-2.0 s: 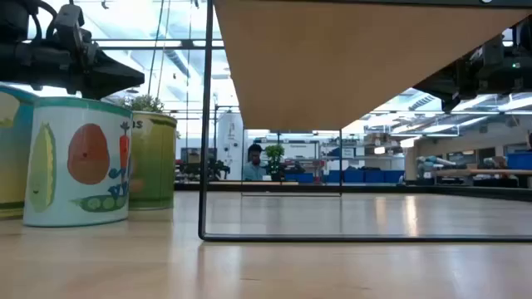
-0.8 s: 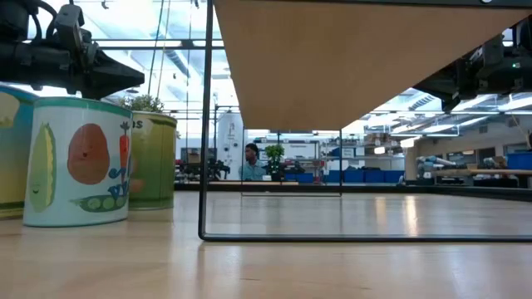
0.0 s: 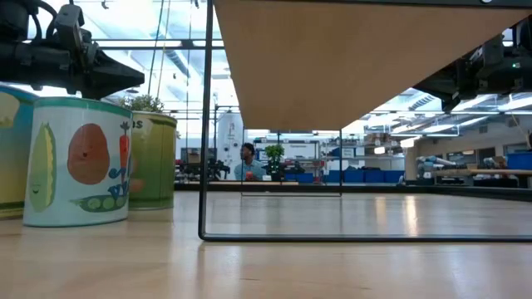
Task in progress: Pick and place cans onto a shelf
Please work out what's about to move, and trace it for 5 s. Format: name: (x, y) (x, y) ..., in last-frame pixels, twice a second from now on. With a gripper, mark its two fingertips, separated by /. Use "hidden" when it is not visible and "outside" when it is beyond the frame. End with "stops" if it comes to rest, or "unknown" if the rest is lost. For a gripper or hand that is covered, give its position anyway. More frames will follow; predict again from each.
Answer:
left gripper: (145, 76)/(144, 81) (145, 75)/(144, 81) (142, 52)/(142, 59) (130, 13)/(132, 20) (125, 7)/(128, 14) (130, 17)/(133, 30) (129, 0)/(136, 30) (125, 0)/(135, 24) stops
right gripper: (401, 80)/(402, 84) (401, 80)/(402, 84) (401, 77)/(402, 82) (416, 39)/(416, 46) (417, 41)/(417, 47) (414, 18)/(411, 36) (424, 0)/(417, 25) outside outside outside outside

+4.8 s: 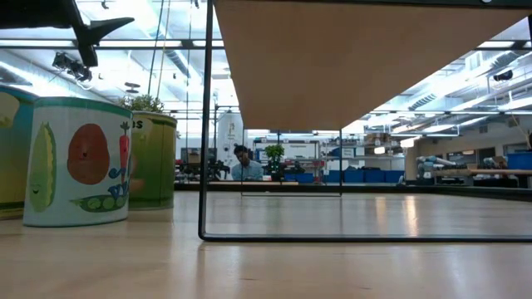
left gripper: (125, 0)/(135, 19) (126, 0)/(136, 23) (126, 0)/(136, 23) (126, 0)/(136, 23) (126, 0)/(136, 22) (127, 1)/(137, 23) (131, 5)/(139, 32) (136, 9)/(141, 42) (140, 15)/(144, 46) (144, 18)/(146, 49) (143, 14)/(146, 45)

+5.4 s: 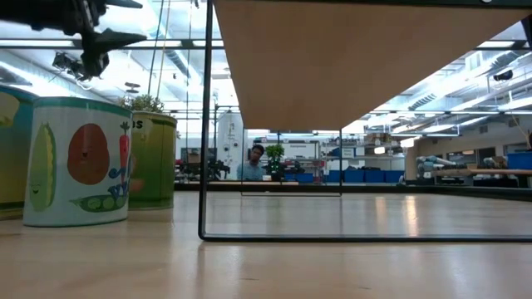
left gripper: (143, 6)/(147, 37) (113, 65)/(120, 78) (91, 112)/(100, 111) (96, 113)/(103, 111) (101, 112)/(106, 111) (101, 112)/(106, 111) (100, 112)/(106, 111) (99, 112)/(105, 112) (98, 113)/(104, 112) (86, 120)/(94, 118) (86, 120)/(94, 118)

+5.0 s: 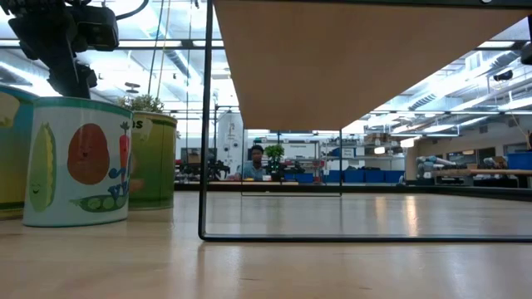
red and white can: hidden hidden hidden (498, 92) (443, 70) hidden hidden hidden hidden hidden hidden
left gripper: (86, 120)/(94, 118) (86, 120)/(94, 118) (94, 115)/(101, 114) (103, 111)/(108, 110) (118, 105)/(122, 103) (119, 105)/(123, 102) (119, 105)/(123, 102) (118, 105)/(122, 102) (117, 105)/(120, 103) (110, 106)/(116, 104) (54, 137)/(84, 131)
right gripper: outside outside outside (508, 82)/(480, 85) (446, 58)/(426, 64) outside outside outside outside outside outside

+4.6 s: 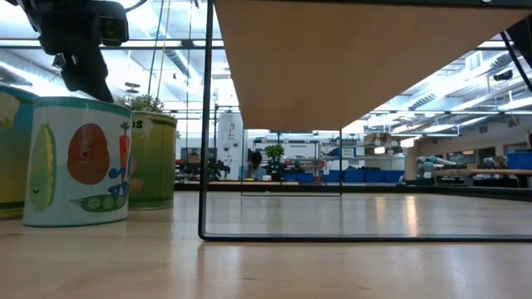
green oranges can: (141, 161) (141, 161) (155, 161) (170, 160) (178, 160) (182, 160) (185, 160) stops
left gripper: (109, 106)/(115, 105) (40, 145)/(76, 138) (67, 148)/(97, 142) (94, 152)/(117, 146) (117, 133)/(134, 128) (138, 99)/(149, 96) (159, 65)/(164, 63) (170, 39)/(170, 50) (178, 16)/(174, 43) (187, 1)/(178, 35) (170, 0)/(165, 34)

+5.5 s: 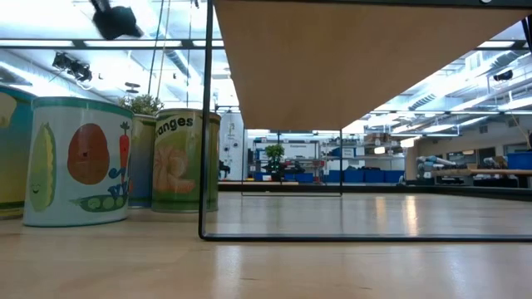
blue and yellow can: (131, 160) (131, 160) (131, 160) (131, 160) (131, 160) (164, 116) (205, 62) hidden hidden hidden hidden
left gripper: (141, 0)/(143, 36) (96, 80)/(124, 98) (97, 119)/(133, 125) (106, 138)/(145, 137) (112, 149)/(147, 144) (154, 104)/(169, 106) (204, 46)/(197, 59) outside outside outside outside

